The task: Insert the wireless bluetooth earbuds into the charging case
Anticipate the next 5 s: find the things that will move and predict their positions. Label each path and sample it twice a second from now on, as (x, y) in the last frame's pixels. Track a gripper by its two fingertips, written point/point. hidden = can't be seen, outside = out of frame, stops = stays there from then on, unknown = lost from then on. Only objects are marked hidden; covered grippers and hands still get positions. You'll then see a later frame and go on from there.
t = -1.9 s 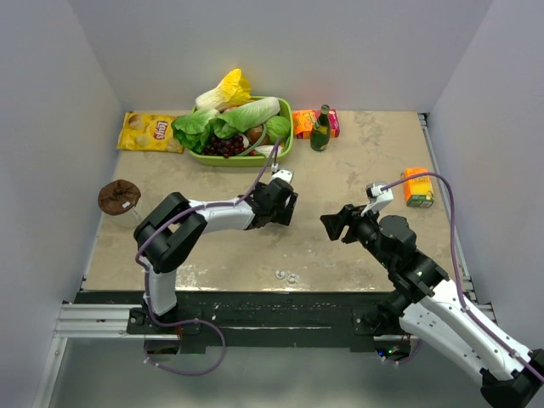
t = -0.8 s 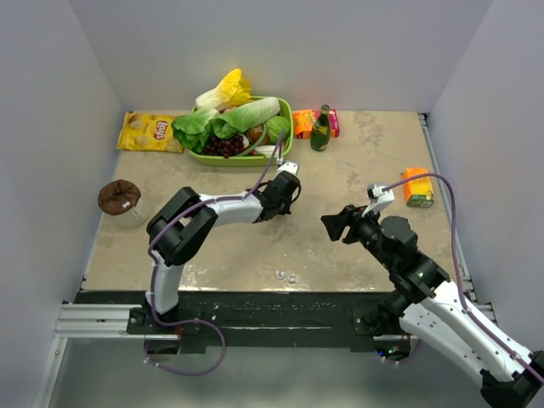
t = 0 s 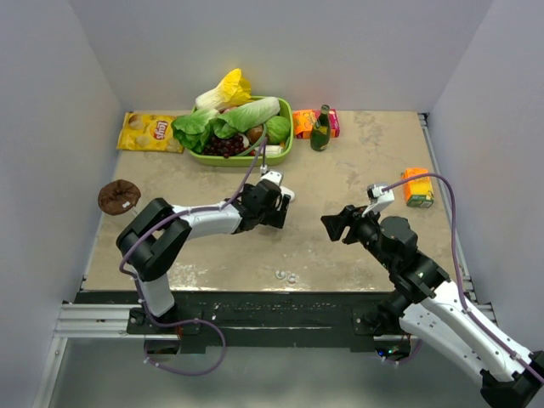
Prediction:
white charging case: (286, 194) hidden hidden hidden hidden hidden hidden (274, 202) (269, 226) (271, 234) (272, 239)
robot's left gripper: (254, 209)/(280, 217) (269, 202)/(293, 212) (272, 194)/(296, 204) (270, 189)/(293, 200) (273, 188)/(293, 200) (275, 189)/(294, 200) (276, 191)/(292, 200) (267, 192)/(283, 205) (267, 216)/(279, 238) (270, 225)/(282, 247) (269, 227)/(282, 250)
robot's right gripper: (322, 217)/(339, 213) (323, 217)/(339, 213) (322, 217)/(339, 214) (322, 218)/(339, 214) (322, 218)/(339, 214) (322, 218)/(339, 214) (322, 217)/(339, 214) (314, 207)/(333, 201) (287, 218)/(305, 204) (272, 235)/(292, 221) (271, 238)/(290, 224)

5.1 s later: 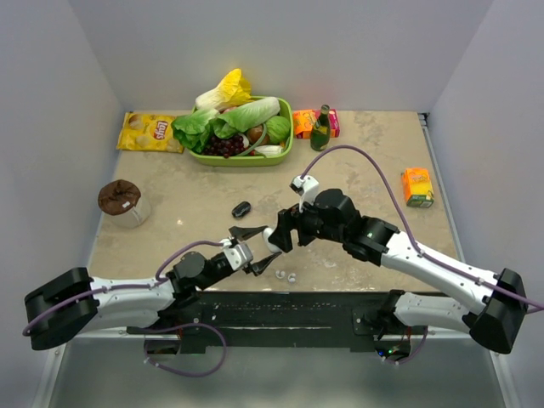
white charging case: (272, 240) (271, 239) (270, 239) (269, 239) (269, 238) (270, 236) (274, 233) (285, 226) (284, 238) (282, 249) (282, 255)
robot's left gripper: (269, 228)/(281, 250) (266, 228)/(279, 250) (265, 227)/(279, 249) (265, 227)/(278, 249) (264, 226)/(278, 248) (264, 226)/(278, 247) (268, 220)/(284, 242) (261, 217)/(283, 242) (273, 231)/(283, 259) (284, 248)/(286, 269) (284, 252)/(285, 270)
robot's right gripper: (270, 238)/(290, 225) (272, 235)/(292, 222) (277, 230)/(298, 218) (271, 233)/(287, 222) (271, 233)/(283, 225) (272, 232)/(277, 228) (280, 228)/(281, 227) (289, 221)/(289, 220) (290, 223)/(290, 222) (285, 243)/(286, 242) (284, 250)/(284, 249)

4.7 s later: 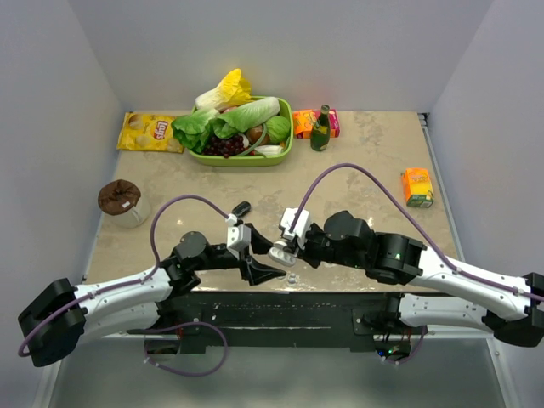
white charging case: (282, 253) (282, 256) (282, 257) (282, 256) (282, 257) (278, 255) (263, 248) (252, 241) stops
robot's left gripper: (284, 251)/(286, 271) (284, 253)/(285, 269) (284, 251)/(285, 268) (284, 253)/(285, 265) (284, 256)/(285, 265) (281, 254)/(282, 263) (268, 250)/(270, 258) (256, 242)/(259, 250) stops
robot's right gripper: (284, 246)/(285, 245) (284, 250)/(284, 249) (283, 249)/(284, 248) (283, 248)/(284, 247) (283, 248)/(284, 247) (278, 250)/(284, 237) (299, 222)/(321, 203) (291, 259)/(299, 253) (285, 274)/(290, 269) (280, 273)/(287, 267) (285, 279)/(297, 271)

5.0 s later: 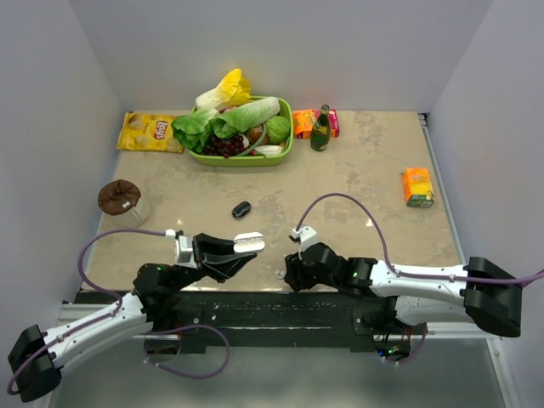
robot's right gripper: (285, 279)/(297, 271) (290, 284)/(299, 279) (288, 280)/(292, 278) (290, 250)/(294, 248) (284, 242)/(293, 237) (278, 237)/(295, 229) (279, 238)/(280, 237) (291, 249)/(291, 249) (293, 243)/(293, 243) (297, 241)/(297, 241) (288, 234)/(300, 230)

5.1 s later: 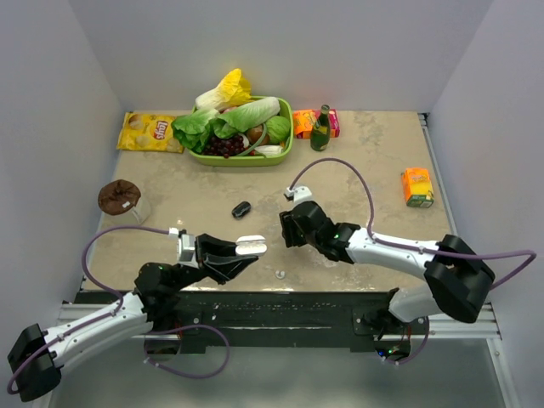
white charging case: (251, 246) (252, 246) (252, 246) (252, 246) (252, 246) (252, 246) (252, 246) (264, 257) (271, 269) stops
white earbud: hidden hidden hidden hidden hidden hidden hidden (288, 224) (275, 258) (269, 269) hidden
robot's left gripper: (255, 246)/(257, 255) (256, 246)/(258, 255) (256, 246)/(258, 255) (256, 246)/(258, 255) (256, 246)/(258, 255) (256, 246)/(258, 255) (256, 246)/(258, 255) (267, 257)/(268, 266) (274, 271)/(273, 279) stops
robot's right gripper: (283, 234)/(296, 228) (279, 239)/(290, 233) (279, 241)/(290, 234) (282, 238)/(292, 233) (288, 235)/(294, 232) (294, 232)/(295, 231) (300, 203)/(301, 203) (290, 223)/(290, 222) (276, 258)/(277, 257) (270, 270)/(270, 270) (265, 273)/(265, 272)

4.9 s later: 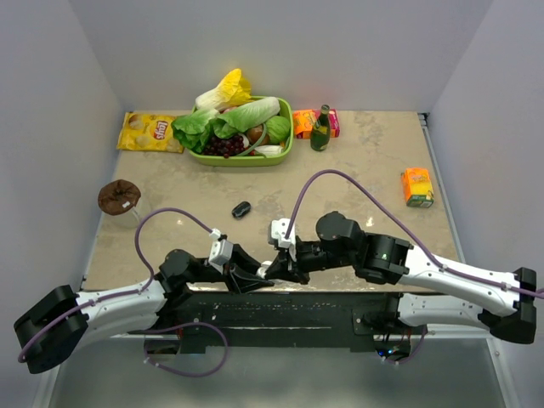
white charging case: (270, 272) (270, 272) (270, 271) (272, 269) (268, 266) (264, 260) stops
white earbud: hidden hidden (264, 270) (265, 269) (262, 266) (258, 261) stops
white earbud: hidden hidden hidden hidden (280, 274) (280, 274) (280, 274) hidden (281, 260) (281, 253) (280, 248)
robot's left gripper: (274, 273)/(274, 282) (274, 274)/(274, 282) (274, 272)/(274, 281) (275, 271)/(275, 280) (270, 266)/(270, 274) (267, 260)/(267, 269) stops
robot's right gripper: (265, 274)/(265, 273) (265, 270)/(265, 269) (264, 273)/(265, 264) (287, 243)/(294, 227) (297, 248)/(309, 241) (285, 264)/(295, 257) (281, 270)/(282, 269) (277, 276)/(278, 276) (278, 276)/(278, 276) (286, 247)/(287, 247) (285, 240)/(293, 237)

